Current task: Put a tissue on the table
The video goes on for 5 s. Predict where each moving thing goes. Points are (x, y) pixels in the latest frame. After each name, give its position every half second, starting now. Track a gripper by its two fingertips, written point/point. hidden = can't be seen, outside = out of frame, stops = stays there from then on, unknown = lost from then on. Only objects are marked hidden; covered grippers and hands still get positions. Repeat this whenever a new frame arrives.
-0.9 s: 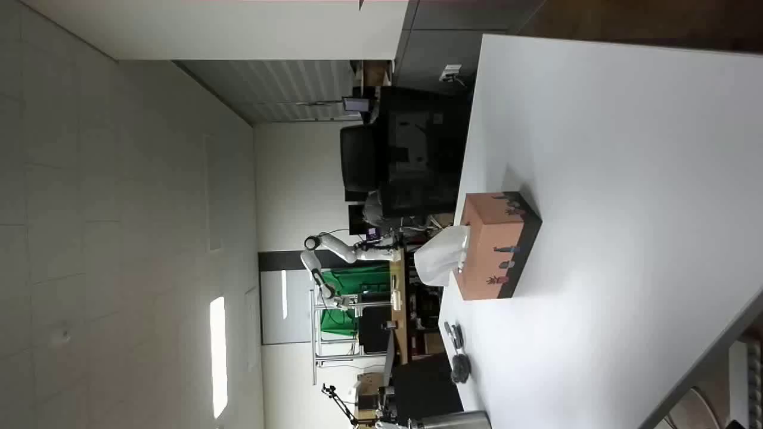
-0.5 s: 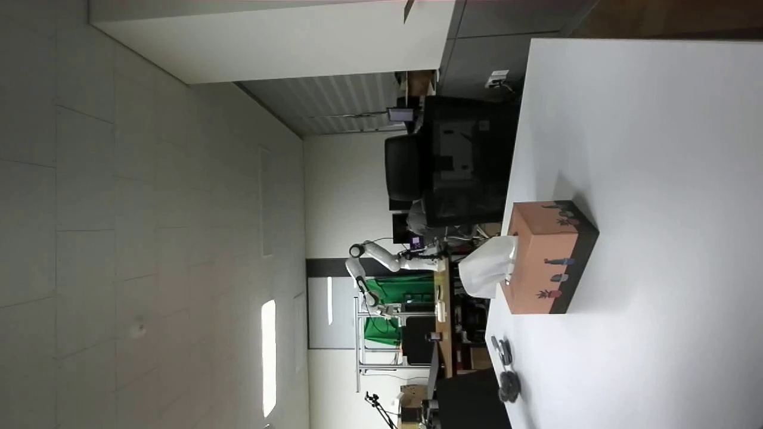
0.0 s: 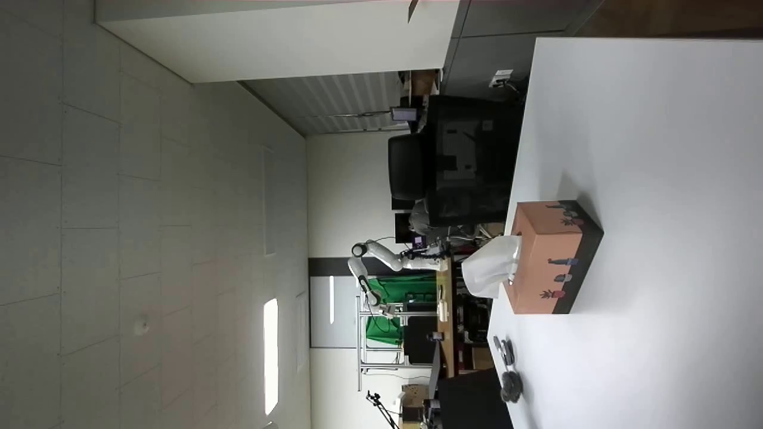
black robot gripper: outside outside outside (398, 369)/(389, 347) (400, 324)/(391, 302) (401, 295)/(393, 275) (403, 292)/(394, 273) (417, 271)/(411, 257) (440, 261)/(435, 251) (458, 263)/(453, 255) (470, 268)/(466, 262)

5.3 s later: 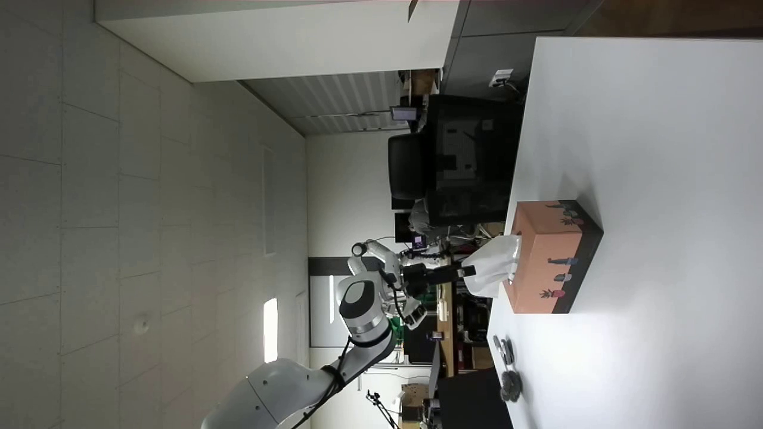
white tissue: (491, 266) (491, 266) (489, 266) (475, 267) (462, 288) (450, 309) (472, 327) (511, 345) (551, 362) (557, 365) (559, 374)
black robot gripper: (476, 271)/(471, 266) (480, 269)/(478, 268) (477, 269)/(476, 268) (451, 272)/(450, 271) (438, 294)/(436, 292) (424, 316)/(423, 313) (450, 335)/(449, 332) (496, 353)/(494, 350) (542, 371)/(540, 368) (539, 372)/(525, 367) (486, 365)/(475, 361)

